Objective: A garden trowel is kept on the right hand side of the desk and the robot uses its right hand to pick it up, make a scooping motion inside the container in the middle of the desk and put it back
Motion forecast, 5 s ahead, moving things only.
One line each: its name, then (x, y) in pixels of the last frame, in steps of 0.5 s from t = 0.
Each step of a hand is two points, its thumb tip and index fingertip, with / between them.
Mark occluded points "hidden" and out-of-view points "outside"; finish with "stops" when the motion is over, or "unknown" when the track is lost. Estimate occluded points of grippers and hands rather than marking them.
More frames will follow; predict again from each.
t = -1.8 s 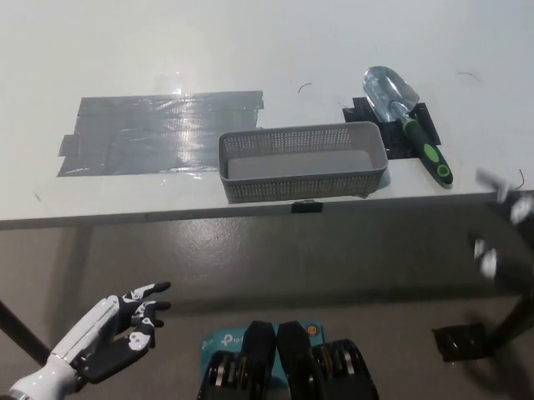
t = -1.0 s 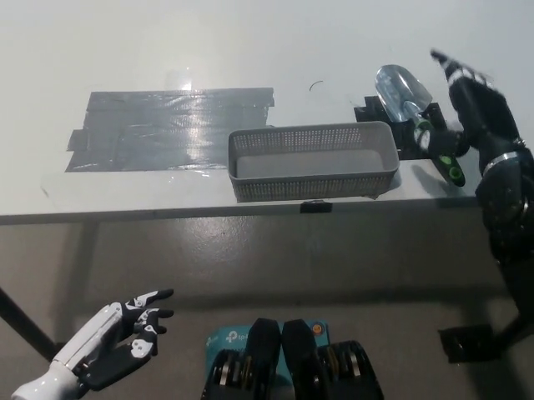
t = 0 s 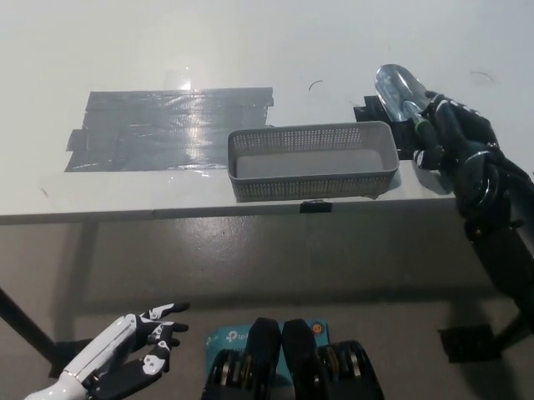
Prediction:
left robot hand: (169, 325)/(189, 305) (171, 325)/(191, 307) (174, 324)/(194, 306) (170, 320)/(193, 298) (173, 320)/(196, 297) (174, 319)/(198, 295) (174, 315)/(201, 302) (173, 311)/(204, 308) (173, 310)/(205, 304) (176, 308)/(207, 302) (179, 310)/(211, 307)
right robot hand: (416, 154)/(426, 94) (437, 162)/(459, 124) (421, 163)/(439, 121) (429, 135)/(443, 89) (449, 145)/(456, 113) (411, 157)/(421, 118) (422, 156)/(433, 122) (432, 152)/(442, 120) (438, 147)/(436, 110) (441, 151)/(441, 111) (446, 154)/(452, 118)

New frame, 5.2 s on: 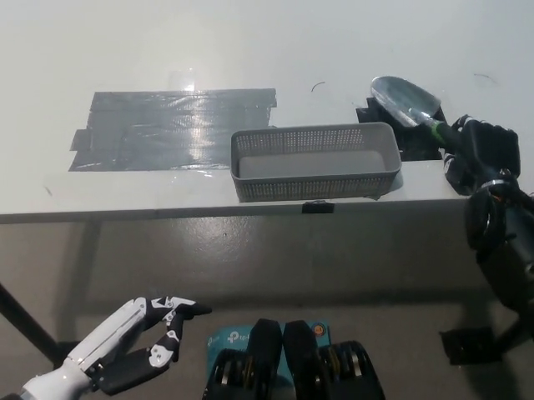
garden trowel with green and black handle: (429, 124) (420, 129) (423, 129) (442, 116) (465, 91) (462, 82) (455, 91) (451, 124) (451, 115) (426, 147) (440, 168)
left robot hand: (180, 312)/(212, 310) (181, 316)/(212, 313) (179, 318)/(211, 315) (176, 327)/(207, 324) (171, 340)/(203, 338) (168, 346)/(200, 343) (166, 349)/(198, 347) (165, 350)/(196, 348) (165, 343)/(197, 340) (168, 335)/(200, 331) (170, 334)/(202, 331)
right robot hand: (447, 156)/(456, 122) (450, 161)/(458, 127) (459, 157)/(460, 124) (482, 139)/(480, 108) (504, 118)/(506, 88) (505, 110)/(504, 81) (505, 115)/(504, 86) (507, 140)/(503, 113) (508, 128)/(502, 101) (489, 147)/(471, 122) (501, 158)/(480, 137)

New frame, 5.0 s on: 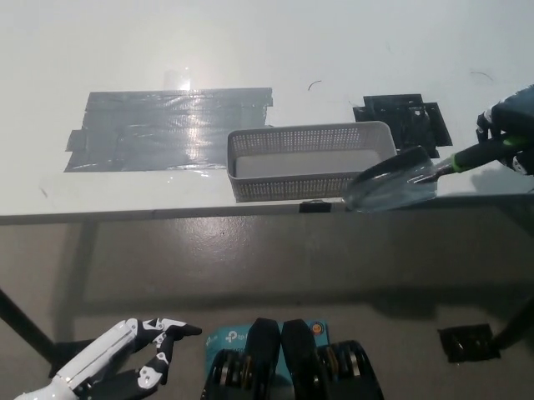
garden trowel with green and black handle: (440, 168) (416, 165) (404, 144) (437, 115) (454, 118) (435, 121) (404, 108) (395, 131) (366, 149) (315, 147) (321, 107)
left robot hand: (170, 334)/(202, 331) (170, 334)/(202, 331) (170, 334)/(202, 331) (170, 334)/(202, 331) (170, 334)/(202, 330) (173, 328)/(206, 322) (176, 320)/(209, 312) (178, 312)/(210, 304) (181, 310)/(213, 299) (186, 309)/(219, 302) (184, 316)/(217, 311)
right robot hand: (501, 158)/(480, 137) (482, 155)/(460, 132) (476, 135)/(452, 111) (501, 112)/(486, 88) (515, 112)/(501, 88) (496, 113)/(478, 91) (465, 97)/(440, 74) (459, 120)/(433, 100) (436, 150)/(409, 123) (377, 150)/(352, 123) (392, 119)/(367, 88)

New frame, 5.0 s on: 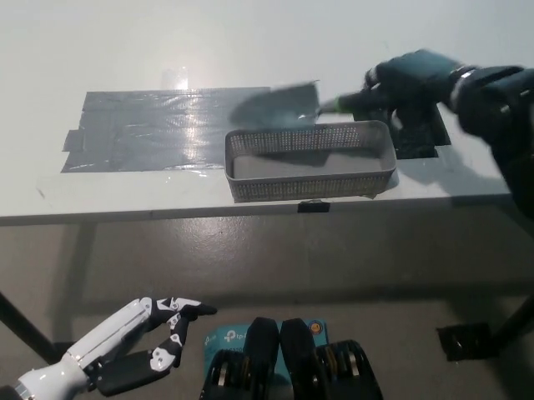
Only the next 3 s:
garden trowel with green and black handle: (321, 107) (371, 66) (431, 103) (446, 125) (446, 134) (448, 138) (444, 138)
left robot hand: (184, 316)/(217, 311) (180, 332)/(212, 325) (173, 345)/(205, 338) (166, 355)/(199, 347) (165, 357)/(198, 352) stops
right robot hand: (392, 119)/(367, 88) (427, 95)/(424, 60) (472, 136)/(478, 103) (477, 156)/(481, 124) (473, 161)/(463, 103) (466, 172)/(455, 94) (449, 296)/(443, 232)

